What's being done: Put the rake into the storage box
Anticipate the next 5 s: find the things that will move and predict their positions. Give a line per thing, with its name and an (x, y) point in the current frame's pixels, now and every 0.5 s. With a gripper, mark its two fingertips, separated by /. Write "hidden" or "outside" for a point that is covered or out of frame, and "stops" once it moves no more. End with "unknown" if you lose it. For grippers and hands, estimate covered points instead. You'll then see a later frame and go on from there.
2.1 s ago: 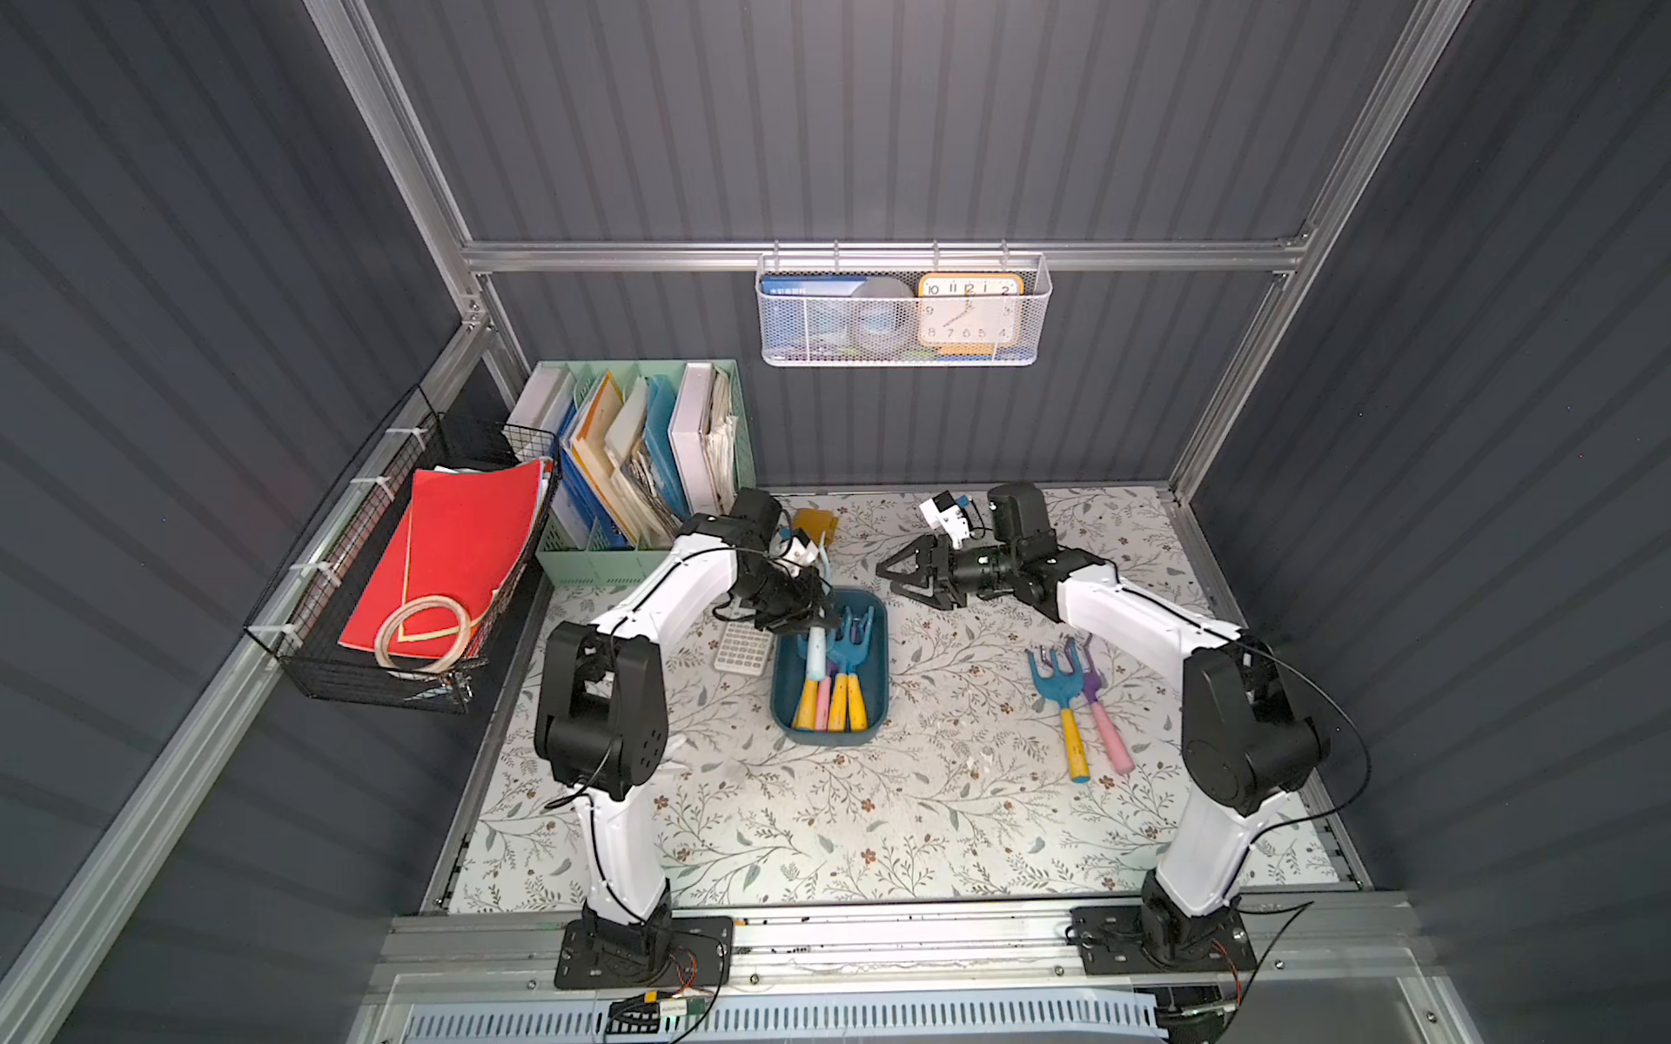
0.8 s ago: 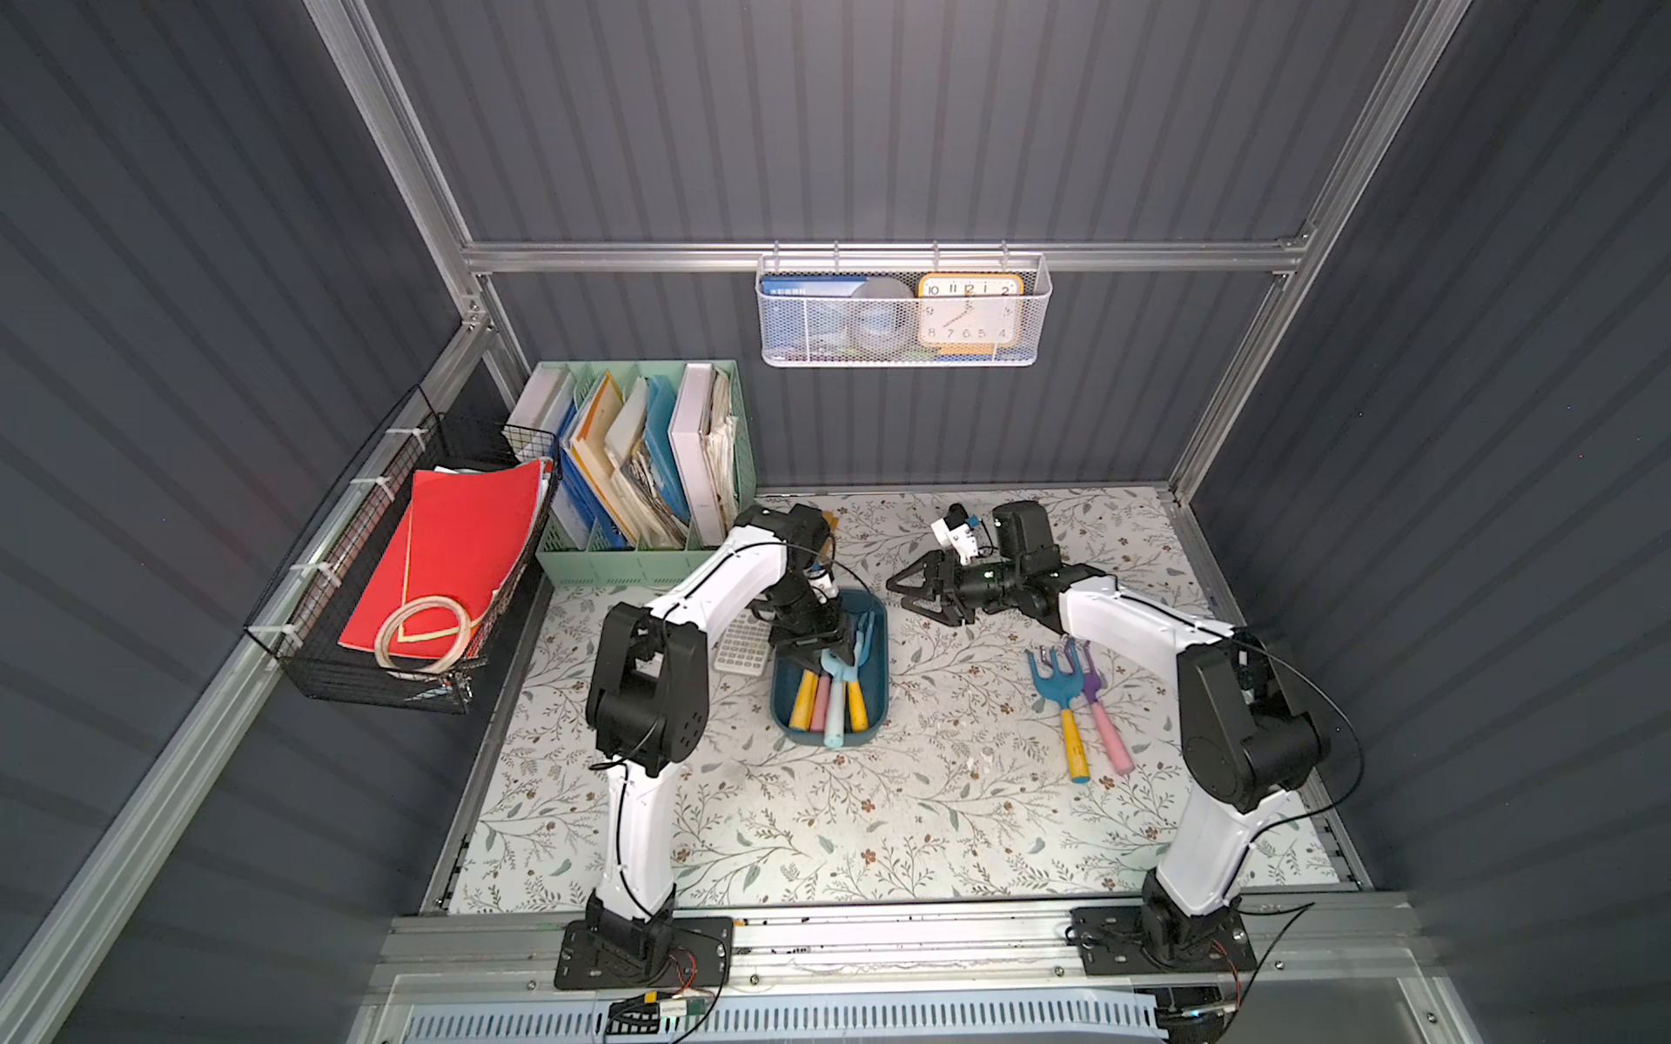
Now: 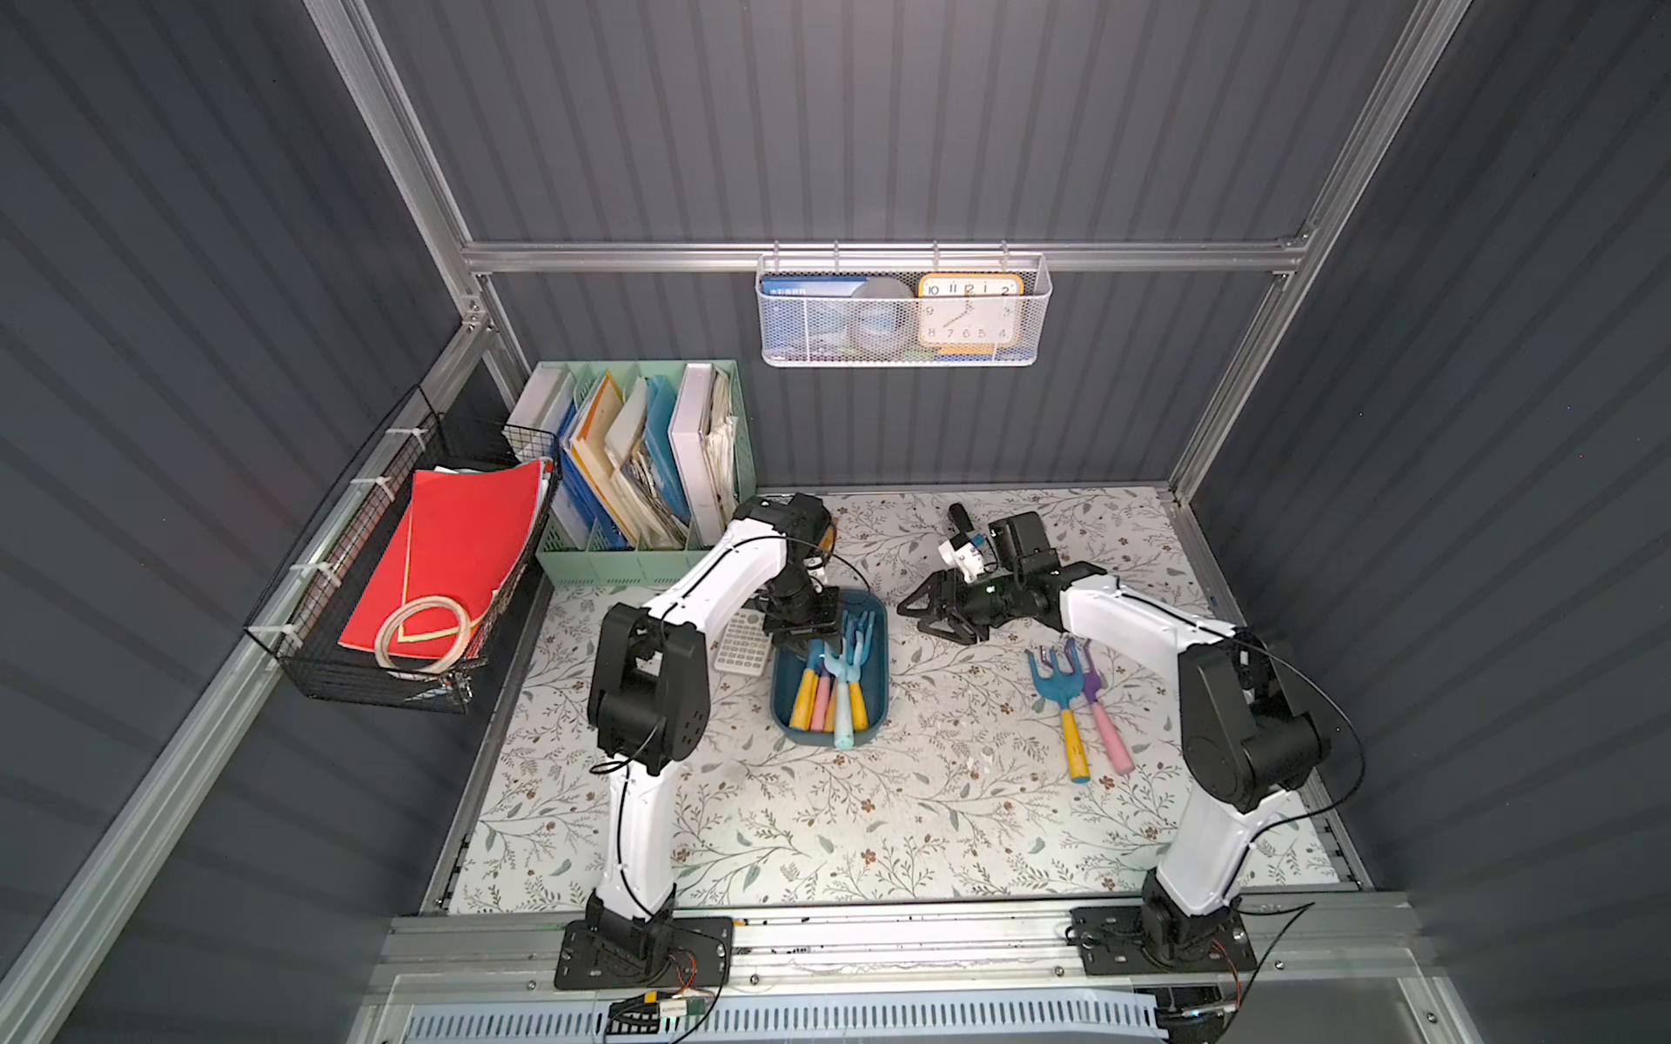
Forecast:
light blue hand rake: (843, 686) (862, 681) (854, 677) (850, 670) (843, 668) (841, 666) (841, 666) (843, 666) (831, 659) (822, 656) (809, 657)
robot's left gripper: (812, 649)/(843, 645) (839, 664)/(852, 662) (841, 654)/(845, 653) (843, 640)/(844, 640) (796, 630)/(828, 624) (783, 589)/(820, 579) (740, 559)/(780, 536) (736, 583)/(776, 559) stops
robot's right gripper: (898, 611)/(917, 627) (901, 619)/(922, 635) (902, 623)/(923, 638) (900, 629)/(922, 644) (886, 655)/(909, 666) (868, 694)/(873, 693) (864, 731)/(864, 731) (853, 745)/(854, 745) (833, 708)/(834, 708) (827, 685)/(830, 685) (825, 665)/(828, 665)

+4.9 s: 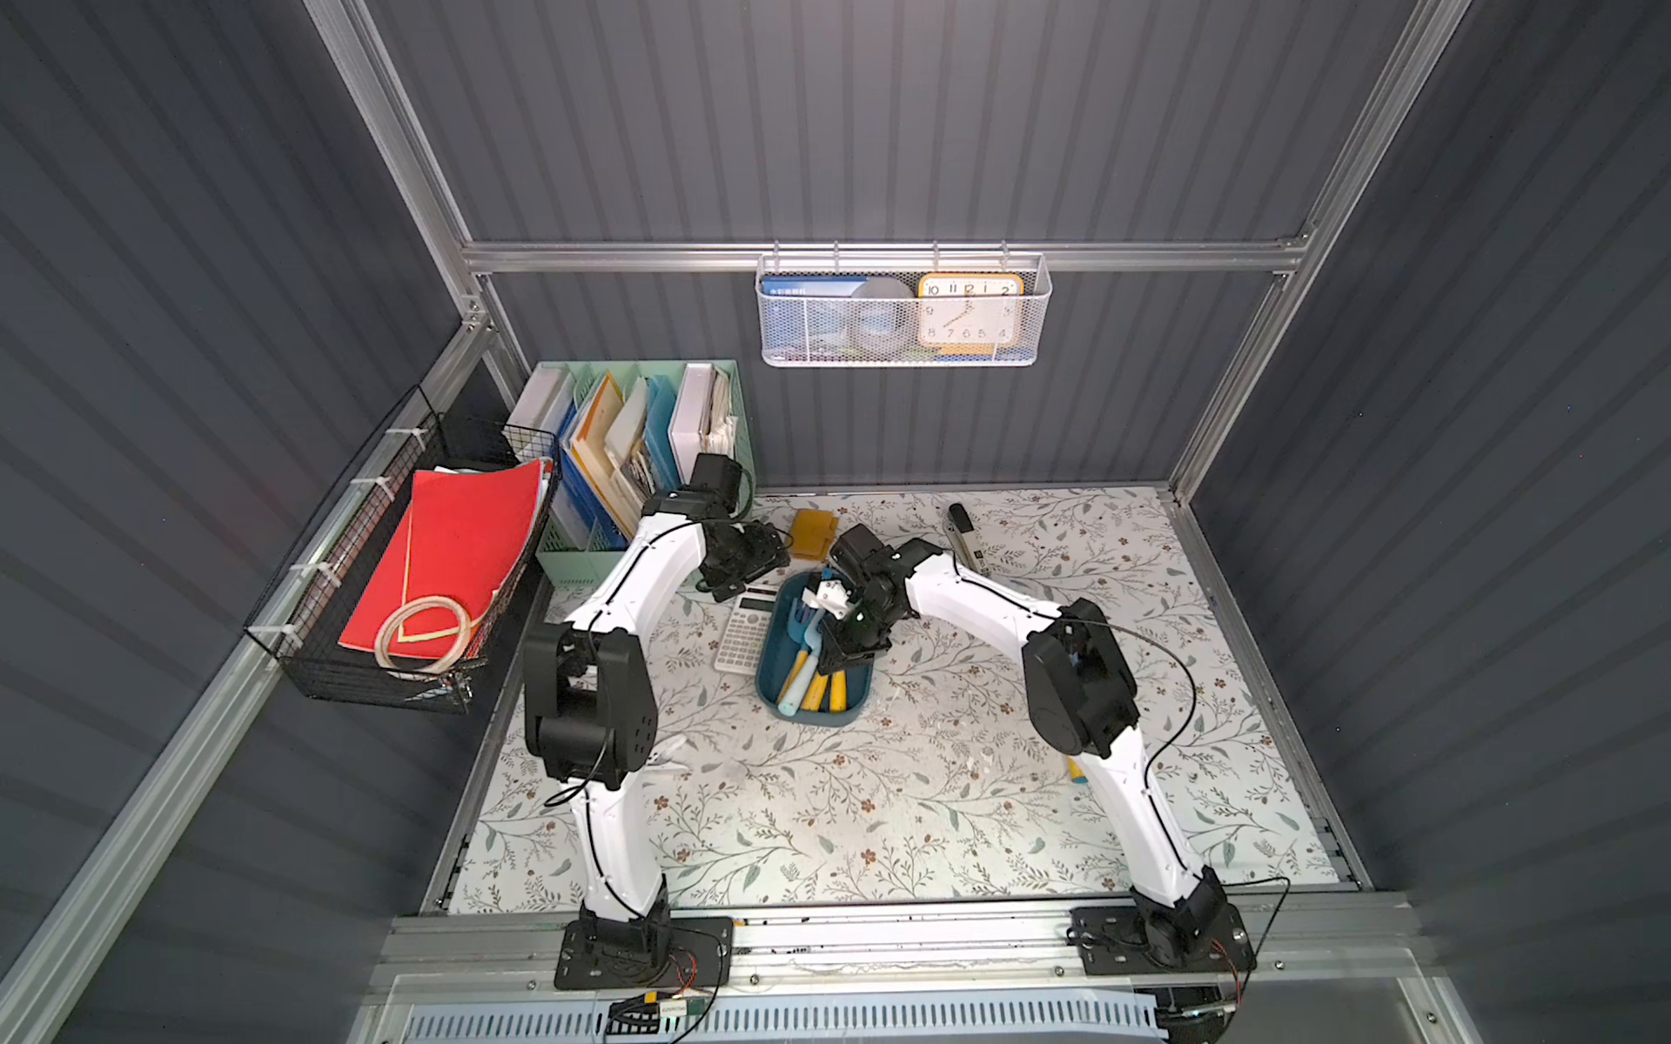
teal storage box: (817, 647) (817, 645) (833, 628) (848, 611) (850, 608) (849, 608) (849, 608) stops
light blue hand rake: (809, 658) (809, 655) (821, 635) (833, 615) (831, 611) (825, 611) (824, 612) (824, 613) (820, 613) (817, 607) (822, 596)
set of yellow-handled garden tools: (820, 652) (820, 652) (834, 634) (848, 615) stops
robot's left gripper: (743, 583)/(783, 559) (744, 584)/(785, 558) (744, 584)/(785, 558) (748, 584)/(791, 558) (821, 587)/(832, 581) (839, 648)/(841, 647) (857, 612)/(863, 610) (802, 600)/(838, 593) (815, 615)/(824, 613) (815, 612)/(825, 610) (822, 586)/(832, 583)
robot's right gripper: (819, 673)/(822, 672) (828, 667)/(831, 666) (812, 665)/(816, 665) (852, 623)/(856, 623) (937, 610)/(946, 612) (933, 619)/(942, 621) (943, 625)/(953, 627) (933, 629)/(950, 633) (930, 631)/(946, 635) stops

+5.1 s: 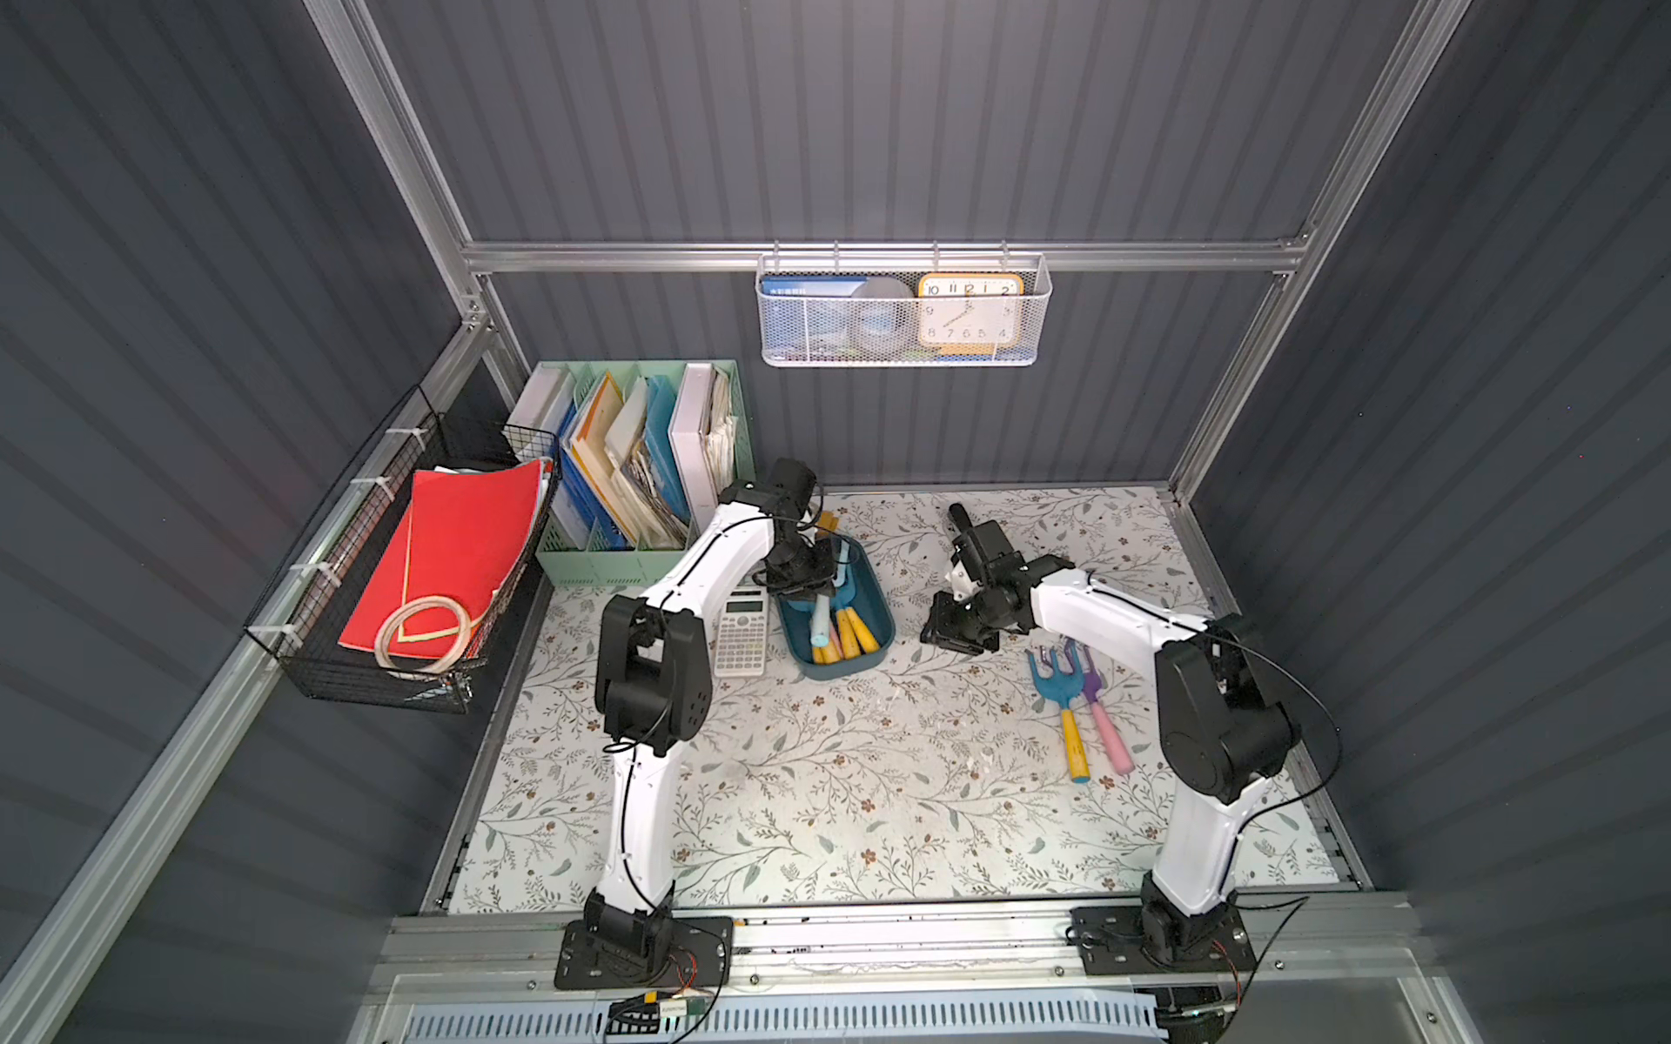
blue rake with yellow handle: (1063, 710) (1063, 710) (1063, 710) (1063, 710) (1059, 709) (1040, 702) (989, 679) (924, 640) (879, 605) (853, 598) (838, 596)
purple rake with pink handle: (1097, 705) (1097, 705) (1097, 705) (1097, 705) (1097, 705) (1098, 708) (1083, 691) (1064, 672) stops
robot's left gripper: (821, 592)/(831, 589) (802, 608)/(811, 604) (781, 608)/(818, 592) (768, 588)/(805, 573) (768, 586)/(807, 570) (772, 586)/(812, 569) (804, 580)/(847, 561) (853, 576)/(880, 557) (868, 574)/(871, 571) (844, 562)/(846, 561) (821, 570)/(822, 568)
robot's right gripper: (920, 639)/(938, 644) (925, 651)/(942, 655) (925, 652)/(944, 656) (1005, 660)/(1036, 672) (1033, 692)/(1081, 711) (1029, 733)/(1051, 744) (956, 688)/(969, 692) (898, 658)/(910, 661) (868, 625)/(879, 628) (853, 599)/(880, 605) (864, 611)/(891, 618)

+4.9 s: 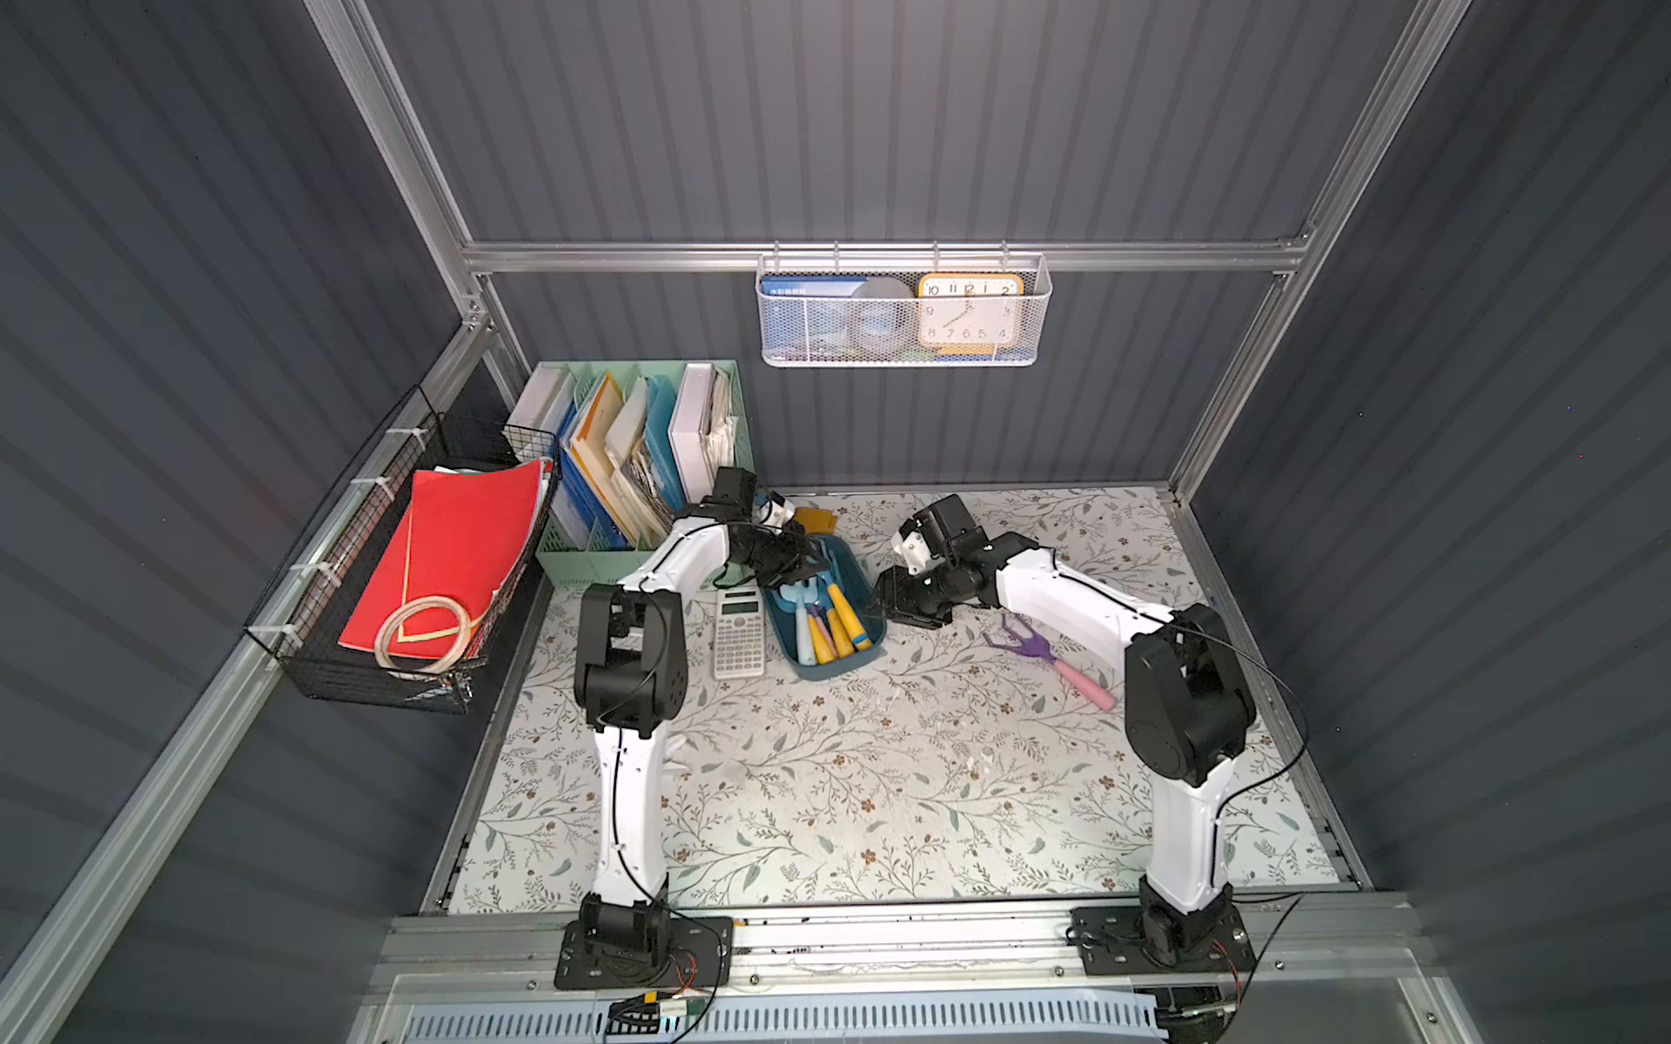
purple rake with pink handle: (1055, 663) (1055, 663) (1055, 663) (1043, 678) (1030, 696) (1011, 716) (1001, 727) (981, 709) (914, 638) (875, 575) (857, 576)
robot's left gripper: (820, 566)/(821, 565) (816, 585)/(833, 570) (785, 554)/(813, 532) (772, 545)/(800, 522) (777, 550)/(805, 527) (779, 554)/(806, 531) (781, 560)/(807, 536) (782, 560)/(809, 536) (838, 570)/(855, 545) (872, 579)/(886, 565) (876, 577)/(884, 567)
robot's right gripper: (863, 612)/(890, 618) (870, 612)/(901, 620) (968, 589)/(1002, 607) (1050, 635)/(1085, 658) (1015, 677)/(1051, 698) (998, 713)/(1040, 729) (997, 759)/(1046, 773) (992, 763)/(1007, 767) (896, 659)/(903, 667) (862, 595)/(863, 606) (848, 597)/(849, 606)

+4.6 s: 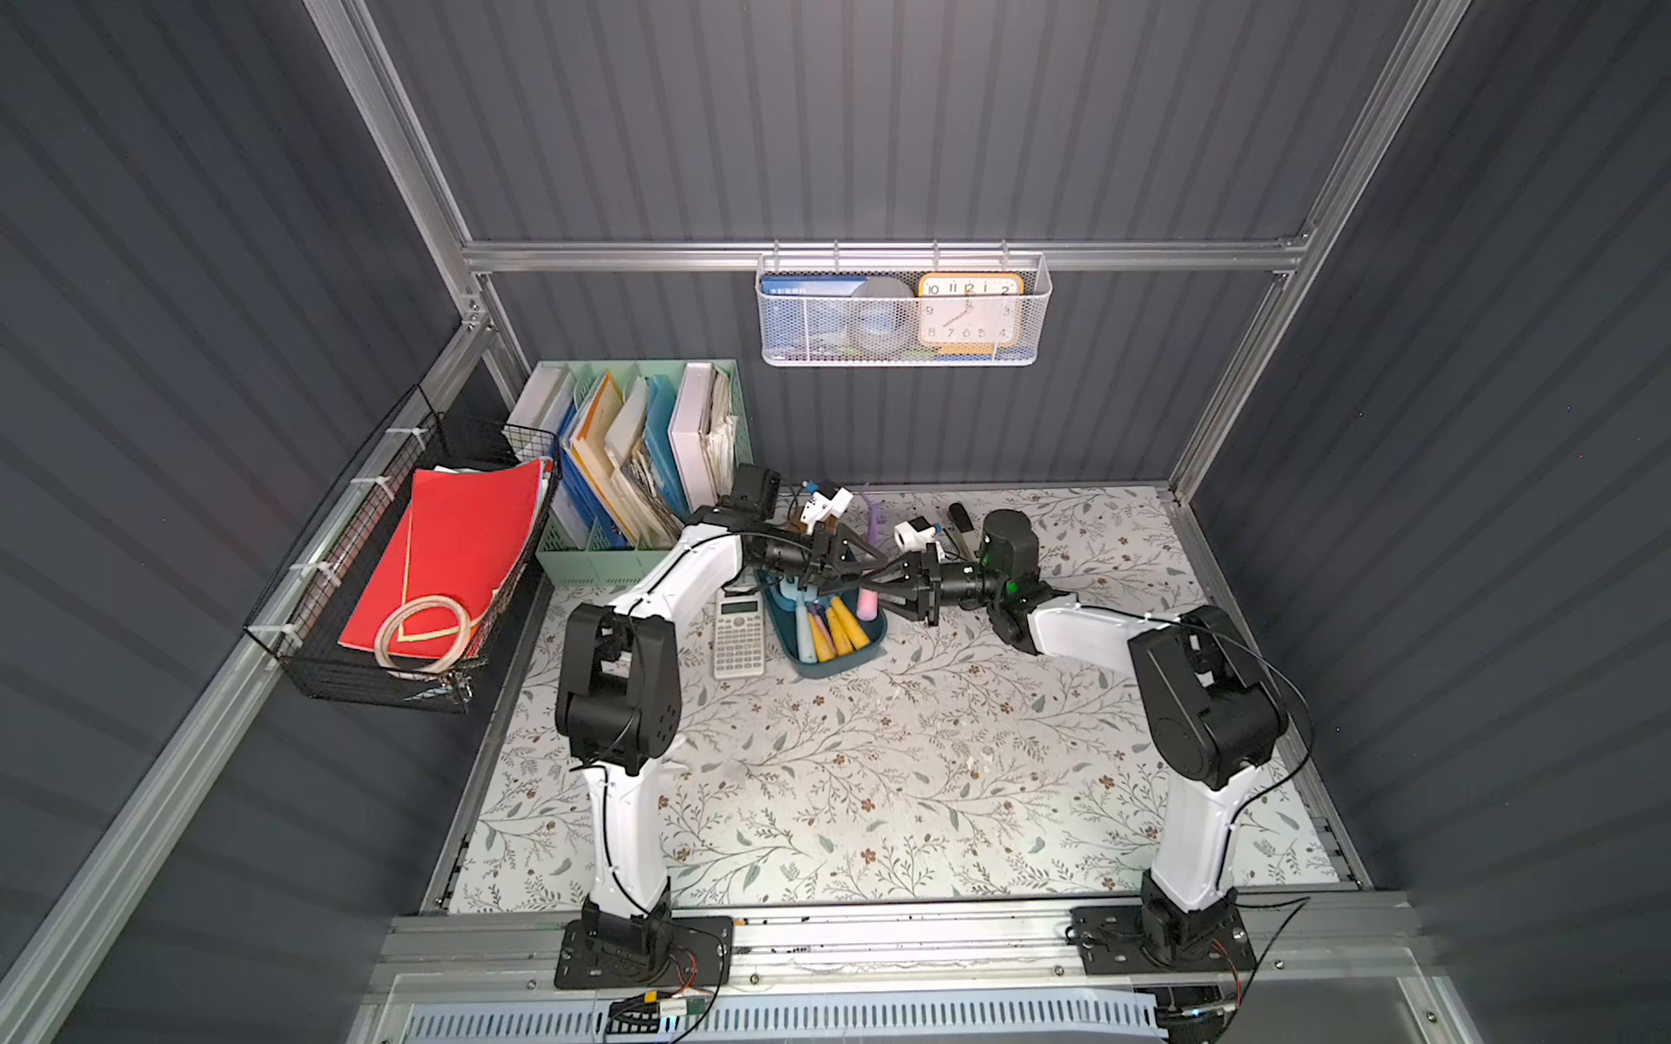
purple rake with pink handle: (869, 564) (854, 580) (838, 595) (825, 608) stops
robot's left gripper: (873, 578)/(886, 565) (876, 581)/(883, 571) (856, 583)/(864, 579) (833, 616)/(842, 613) (828, 609)/(837, 605) (803, 608)/(839, 595) (770, 574)/(827, 554) (607, 618)/(666, 597) (612, 639)/(671, 621) (606, 630)/(667, 611) (613, 667)/(674, 646)
robot's right gripper: (859, 587)/(860, 597) (844, 598)/(846, 607) (859, 590)/(875, 604) (891, 582)/(913, 595) (894, 595)/(916, 608) (894, 599)/(916, 611) (919, 603)/(942, 618) (1077, 593)/(1110, 610) (1086, 628)/(1125, 636) (1083, 632)/(1145, 646) (1082, 616)/(1144, 629)

